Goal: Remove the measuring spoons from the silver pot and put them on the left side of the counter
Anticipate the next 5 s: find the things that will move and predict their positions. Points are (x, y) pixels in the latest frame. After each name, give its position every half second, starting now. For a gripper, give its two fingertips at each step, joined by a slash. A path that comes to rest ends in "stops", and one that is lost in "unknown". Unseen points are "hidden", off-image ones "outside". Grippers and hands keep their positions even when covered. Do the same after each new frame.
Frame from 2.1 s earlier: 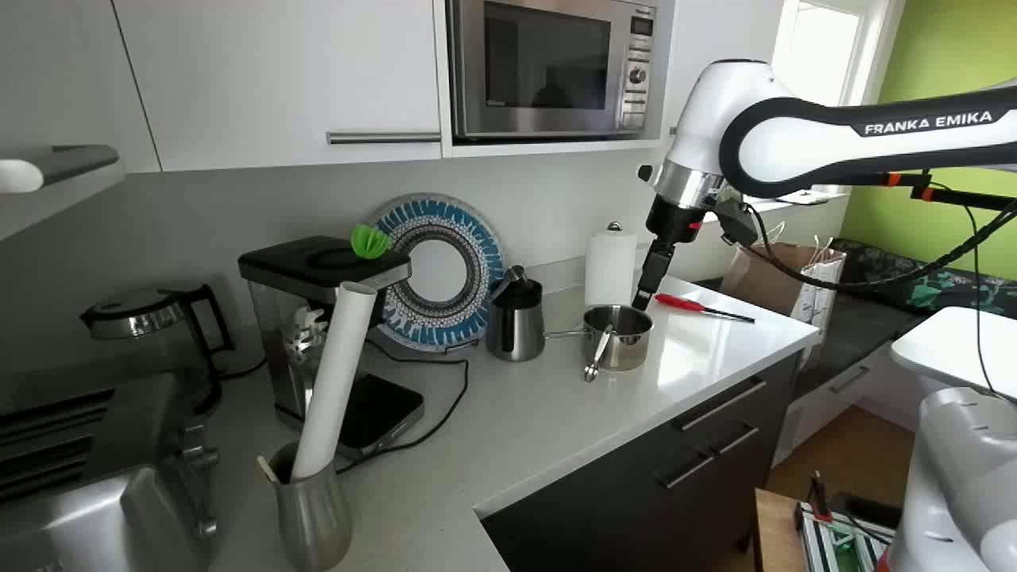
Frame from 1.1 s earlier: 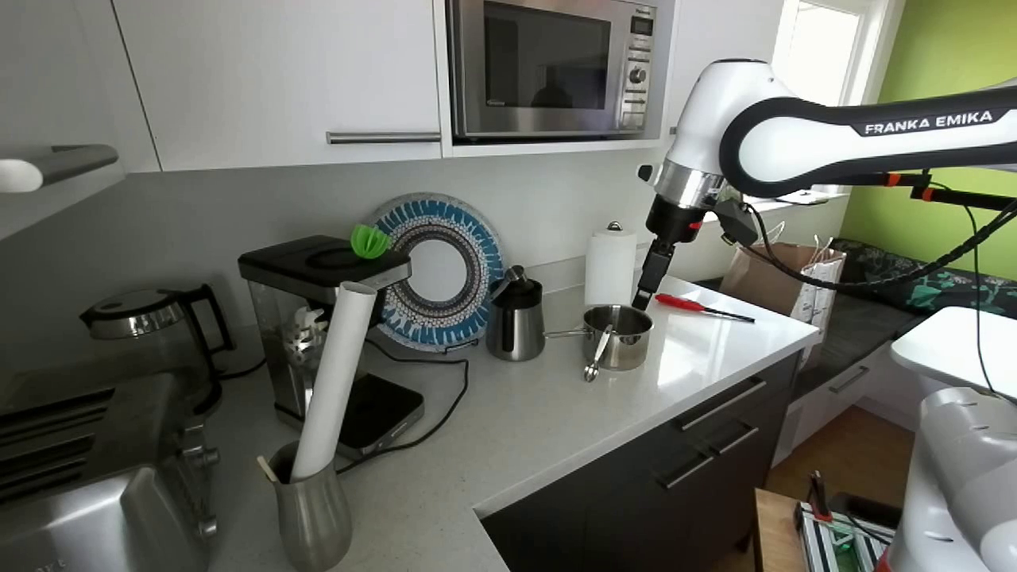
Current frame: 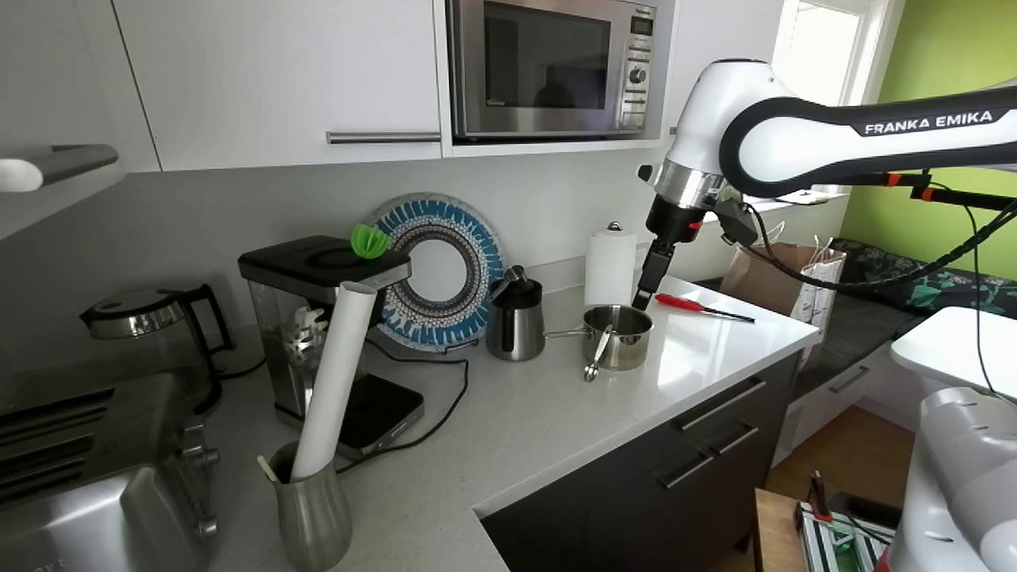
gripper: (646, 286)/(639, 308) (646, 286)/(639, 308) (646, 286)/(639, 308) (650, 284)/(634, 304) (653, 299)/(633, 317) (676, 316)/(666, 331) (689, 312)/(683, 328) (662, 303)/(663, 326) (648, 300)/(648, 323) (624, 318)/(623, 336) (619, 333)/(618, 346)

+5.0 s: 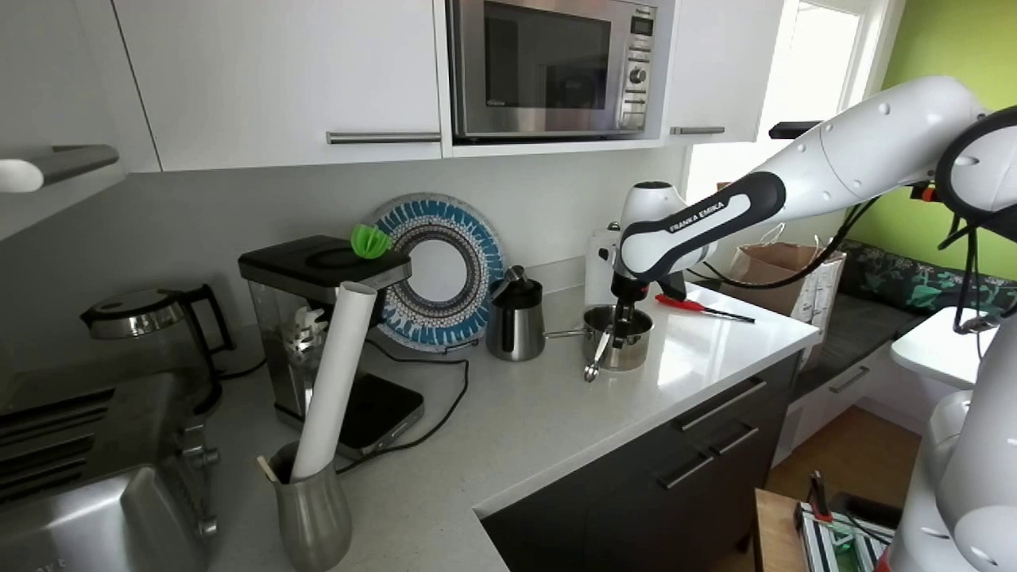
gripper: (619, 333)/(618, 346) (618, 333)/(617, 344) (615, 328)/(615, 342) (612, 333)/(612, 336) (611, 327)/(611, 327) (616, 300)/(616, 301) (613, 307)/(613, 321) (607, 313)/(599, 335) (620, 311)/(605, 333) (621, 329)/(611, 344) (618, 325)/(609, 339)

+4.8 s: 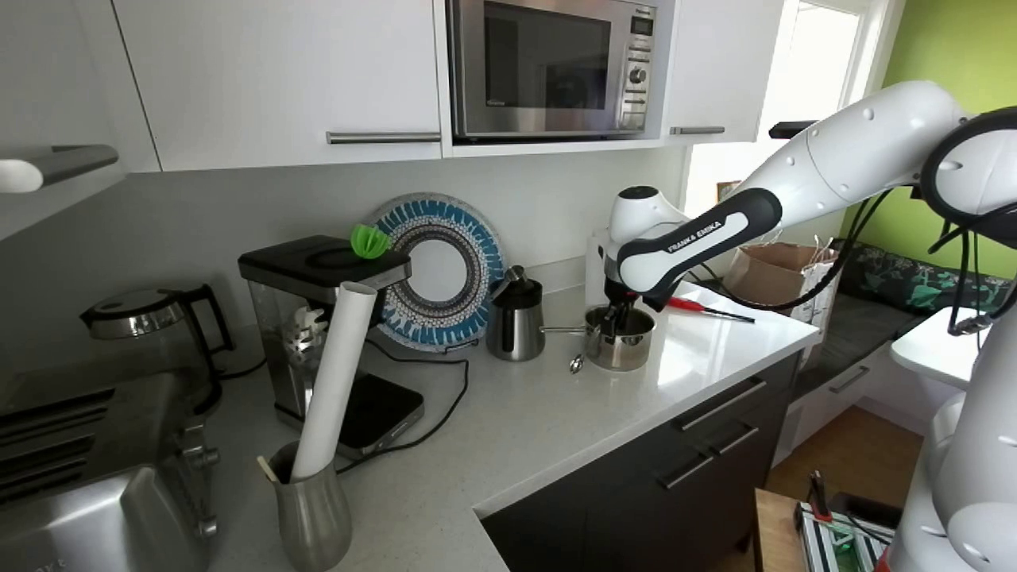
gripper: (620, 328)/(611, 341) (612, 324)/(606, 333) (602, 328)/(601, 330) (598, 312)/(597, 313) (595, 306)/(595, 308) (600, 317)/(596, 326) (595, 321)/(585, 338) (589, 318)/(576, 336) stops

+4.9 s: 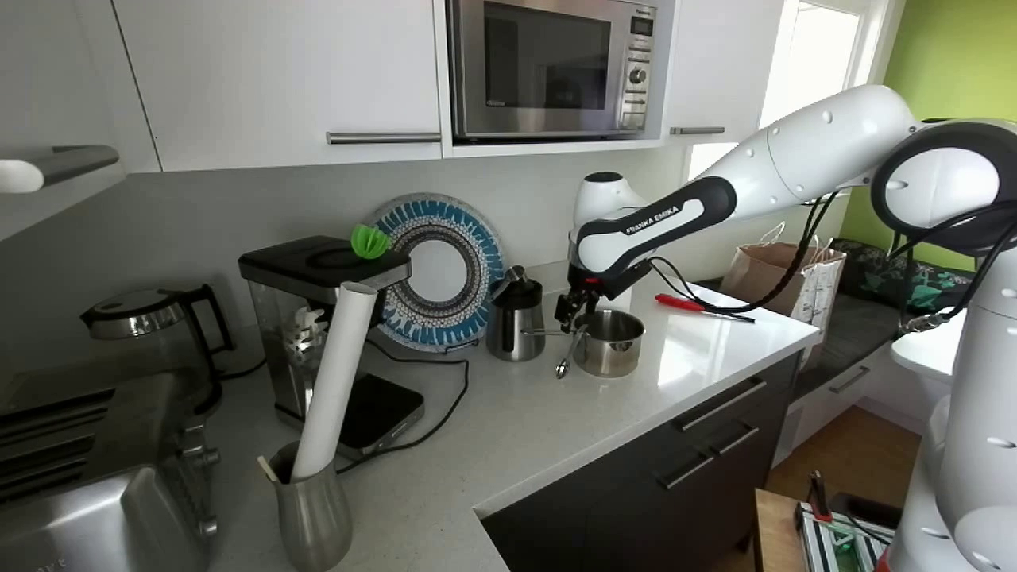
gripper: (589, 313)/(567, 331) (598, 325)/(576, 345) (591, 331)/(574, 344) (582, 333)/(579, 335) stops

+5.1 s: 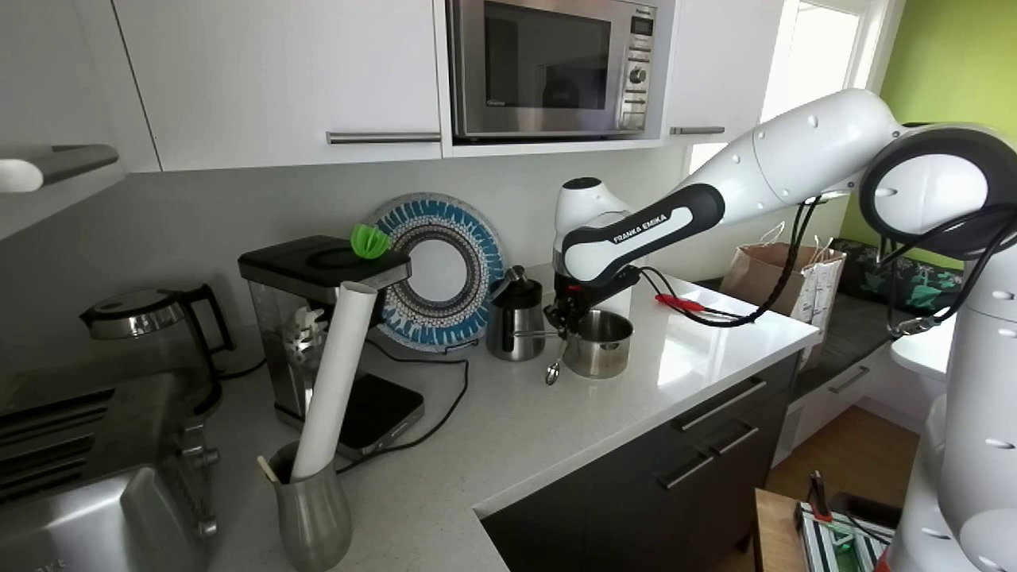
metal measuring spoons: (558, 359) (554, 354) (553, 353) (553, 353) (553, 354) (553, 354) (553, 354) (555, 354) (563, 352) (558, 342) (558, 332)
silver pot: (594, 343) (594, 343) (594, 343) (594, 343) (594, 343) (594, 343) (594, 343) (594, 343) (593, 341) (584, 340) (574, 345)
gripper: (574, 330)/(563, 336) (577, 331)/(564, 339) (576, 333)/(566, 340) (575, 335)/(570, 339) (573, 336)/(573, 336) (579, 327)/(568, 335) (587, 323)/(563, 340) (582, 334)/(570, 343) (581, 331)/(576, 335) (579, 323)/(576, 326) (575, 314)/(574, 316)

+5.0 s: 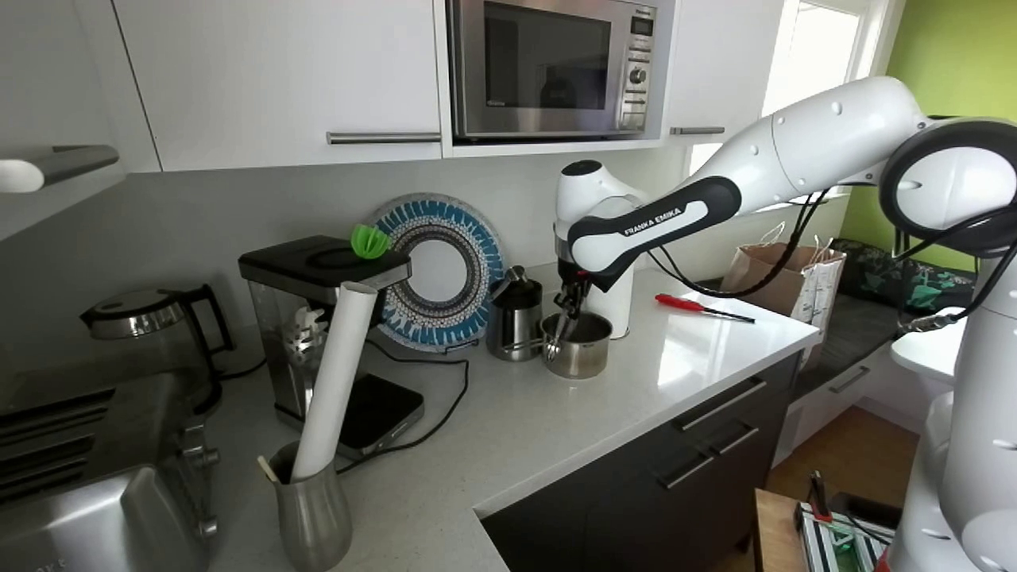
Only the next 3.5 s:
metal measuring spoons: (558, 332) (556, 316) (541, 300) (502, 333) (492, 372) (487, 387) (485, 413) (483, 413)
gripper: (575, 314)/(574, 316) (575, 289)/(573, 291) (550, 267)/(549, 269) (511, 303)/(510, 305) (501, 336)/(501, 338) (495, 348)/(495, 350) (487, 358)/(486, 366) (495, 327)/(495, 352)

